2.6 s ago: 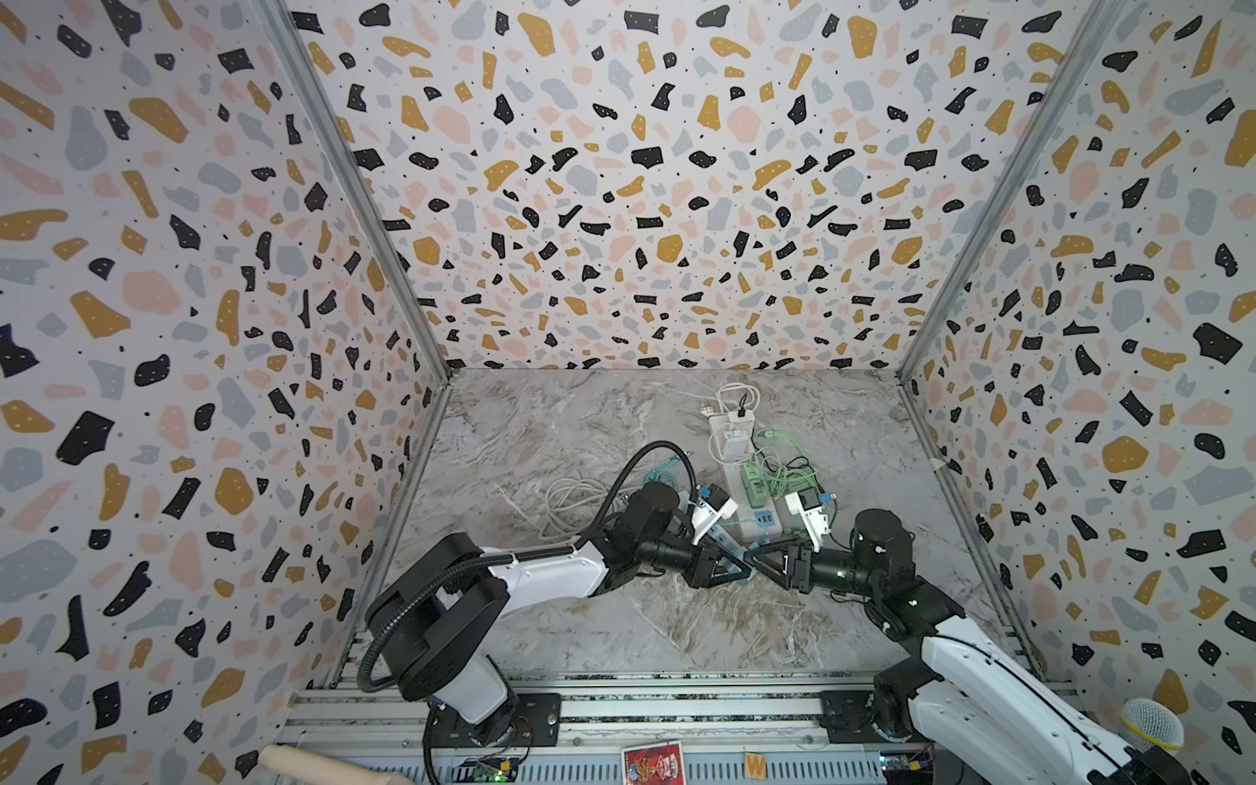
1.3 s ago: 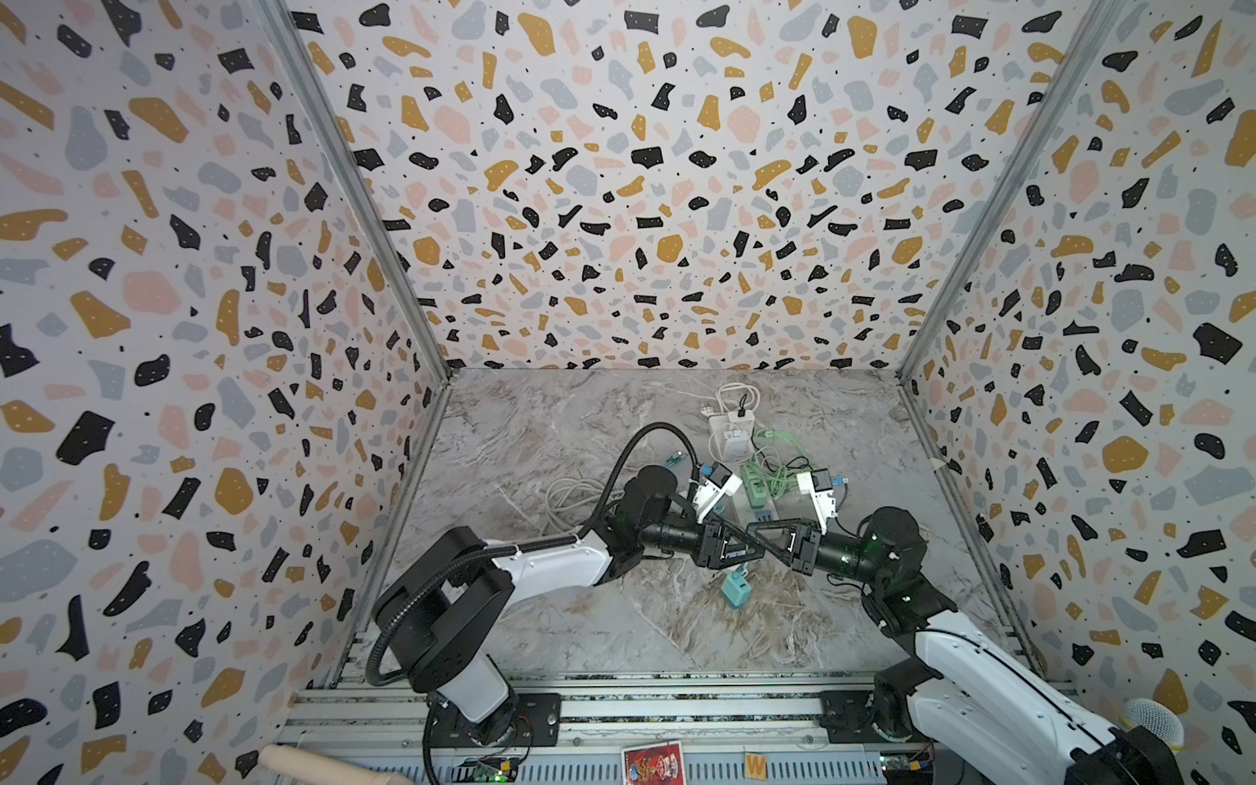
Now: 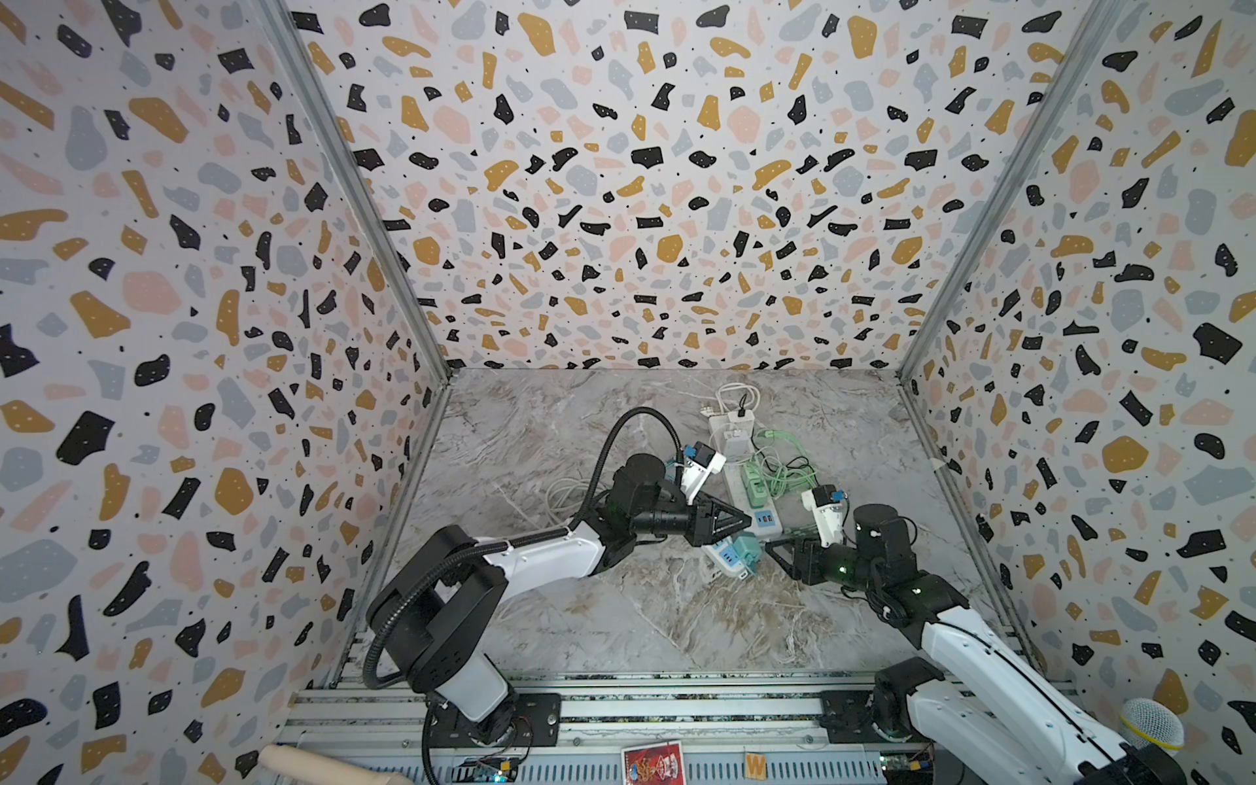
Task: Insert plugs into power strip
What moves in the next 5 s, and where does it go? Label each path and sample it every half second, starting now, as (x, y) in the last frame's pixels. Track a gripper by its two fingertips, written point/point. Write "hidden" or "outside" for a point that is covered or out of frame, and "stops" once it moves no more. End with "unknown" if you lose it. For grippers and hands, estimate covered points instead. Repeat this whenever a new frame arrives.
robot's left gripper: (744, 517)/(750, 523) (711, 515)/(723, 523) (688, 534)/(706, 552) (707, 516)/(721, 545) (718, 529)/(721, 560) (732, 529)/(731, 557) (744, 529)/(743, 534) (738, 514)/(738, 515) (738, 506)/(738, 507) (730, 501)/(730, 502) (723, 503)/(723, 504)
robot's right gripper: (767, 547)/(782, 545) (759, 563)/(780, 560) (769, 562)/(792, 561) (778, 554)/(800, 557) (782, 548)/(803, 552) (784, 545)/(804, 548) (782, 545)/(801, 547) (767, 551)/(787, 548) (750, 557)/(771, 548) (737, 544)/(758, 530) (720, 548)/(738, 530)

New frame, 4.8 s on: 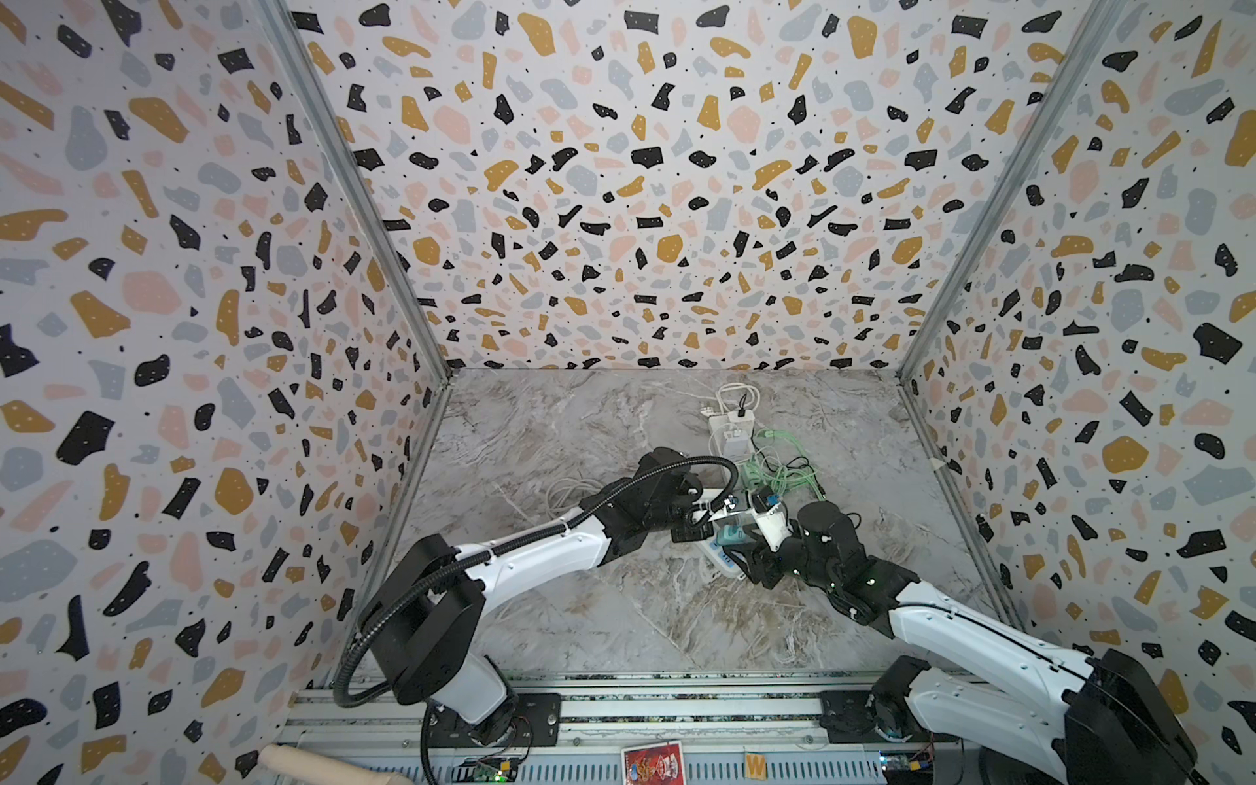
teal plug adapter: (730, 536) (722, 534) (717, 532) (712, 532) (712, 532) (706, 526) stops
robot's left gripper: (723, 504)/(724, 505) (722, 504)/(722, 505) (719, 502)/(719, 503) (718, 501)/(718, 502) (719, 504)/(720, 505) (705, 489)/(713, 514) (633, 457)/(659, 474) (561, 501)/(594, 496) (543, 512)/(574, 493) (540, 512)/(569, 496) (562, 498)/(563, 497)
robot's right gripper: (724, 549)/(742, 531) (714, 547)/(730, 528) (708, 549)/(721, 529) (706, 550)/(717, 531) (706, 551)/(715, 536) (716, 538)/(723, 530) stops

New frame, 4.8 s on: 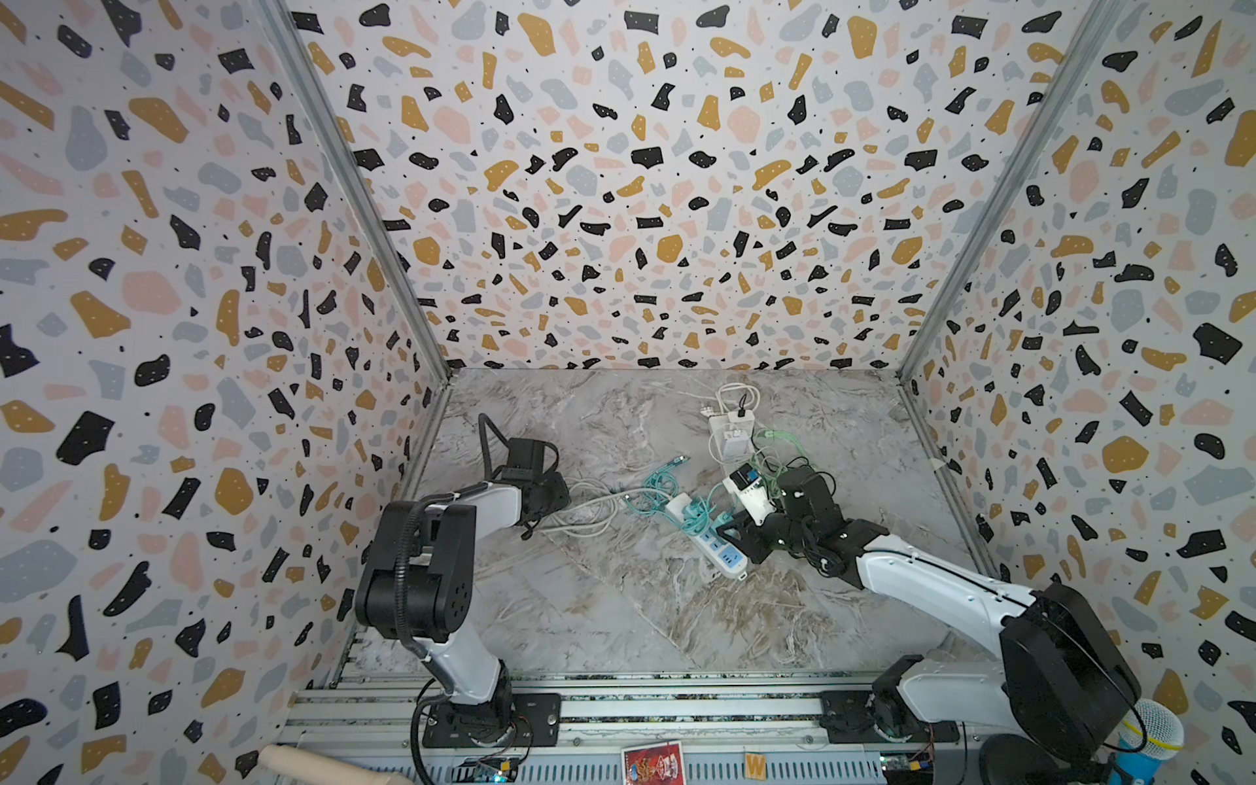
teal plug adapter: (701, 520) (701, 514) (701, 498) (706, 461) (691, 429) (670, 387) (645, 317) (652, 309) (671, 340) (718, 365) (718, 406)
teal cable: (661, 487) (669, 481) (675, 461) (679, 477) (673, 498) (669, 499) (666, 447) (668, 428) (677, 426) (695, 445) (718, 465)
coiled white power cord: (583, 508) (603, 467) (632, 422) (640, 428) (640, 433) (640, 438) stops
robot's left gripper: (550, 503)/(566, 496) (568, 442)/(569, 441) (615, 388)/(616, 388) (620, 400)/(629, 400) (619, 424)/(631, 424) (605, 424)/(621, 423) (608, 448)/(625, 448) (624, 456)/(641, 458) (650, 469)/(665, 472) (647, 462)/(662, 465) (641, 458)/(657, 460)
robot's right gripper: (719, 530)/(727, 523) (720, 532)/(728, 525) (712, 535)/(718, 528) (702, 470)/(708, 461) (702, 427)/(708, 416) (664, 397)/(669, 388) (645, 314)/(652, 305) (651, 282)/(661, 277) (669, 338)/(675, 337) (716, 366)/(720, 364) (719, 405)/(719, 403)

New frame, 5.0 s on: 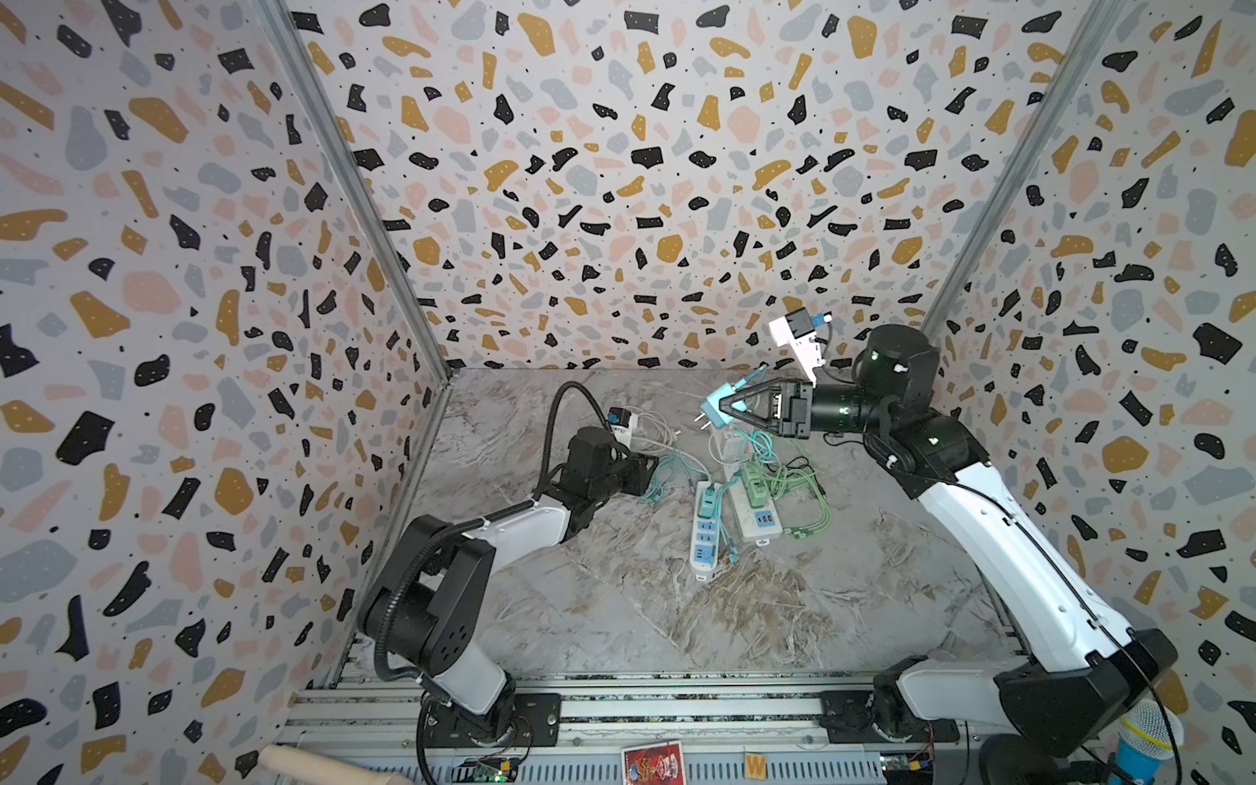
teal plug adapter: (718, 406) (624, 466) (638, 483) (670, 513) (698, 528) (705, 529) (710, 531) (715, 533) (718, 534) hidden hidden
teal cable: (718, 465) (666, 498) (631, 505) (628, 498) (639, 492) stops
robot's left gripper: (641, 458)/(657, 460) (569, 455)/(587, 451) (564, 457)/(581, 454) (580, 476)/(595, 474) (598, 487)/(612, 486) (642, 513)/(652, 515) (677, 542)/(684, 545) (692, 565)/(698, 567) (688, 554)/(700, 560) (664, 539)/(678, 544) (648, 521)/(665, 527)
robot's right gripper: (719, 405)/(719, 403) (614, 452)/(615, 451) (616, 440)/(619, 440) (662, 514)/(670, 512) (689, 532)/(698, 529) (697, 535)/(708, 532) (706, 534)/(717, 533) (710, 535)/(721, 534) stops

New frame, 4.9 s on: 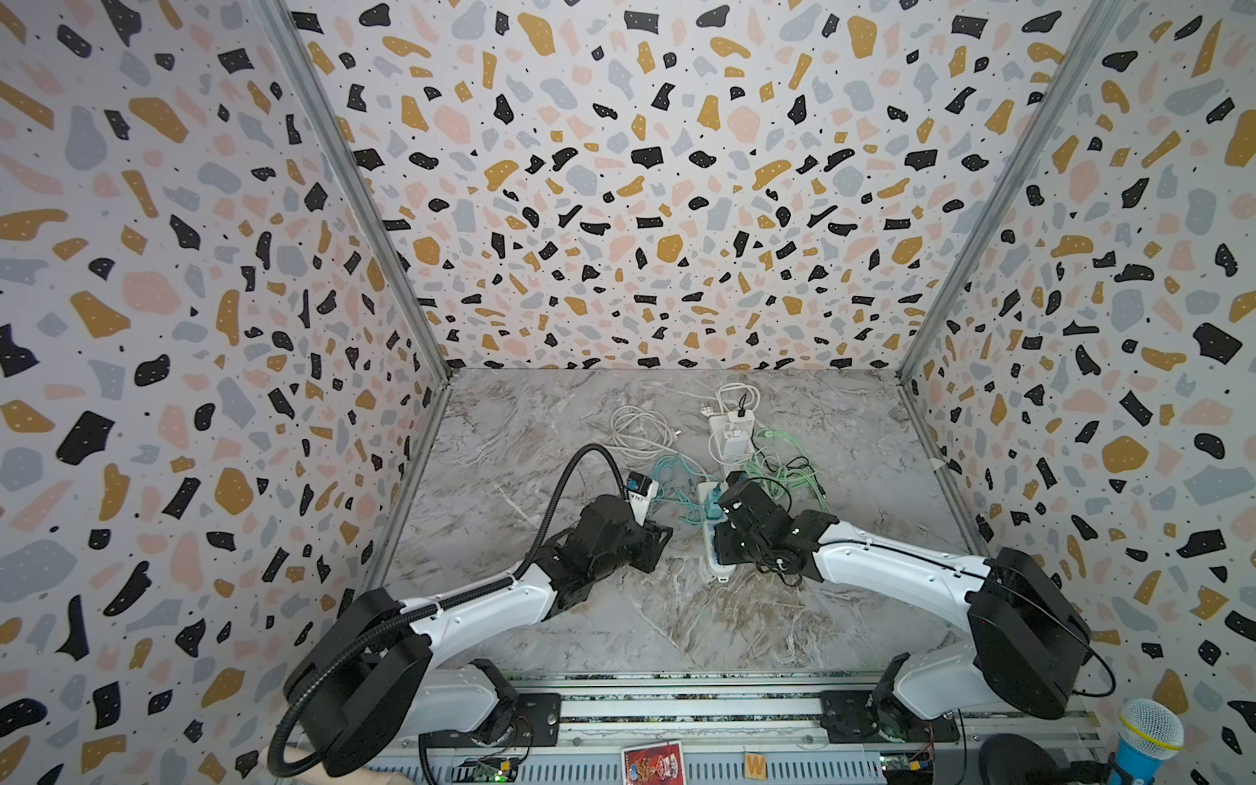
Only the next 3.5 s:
robot's left gripper: (654, 525)/(670, 531) (620, 506)/(640, 509) (566, 478)/(596, 474) (524, 475)/(575, 464) (465, 466)/(520, 442) (450, 494)/(504, 474) (459, 497)/(512, 483) (462, 506)/(515, 493)
robot's right gripper: (717, 541)/(728, 540) (707, 545)/(720, 544) (702, 548)/(715, 547) (679, 532)/(710, 525) (726, 503)/(764, 500) (815, 444)/(865, 453) (843, 469)/(894, 477) (818, 487)/(866, 484)

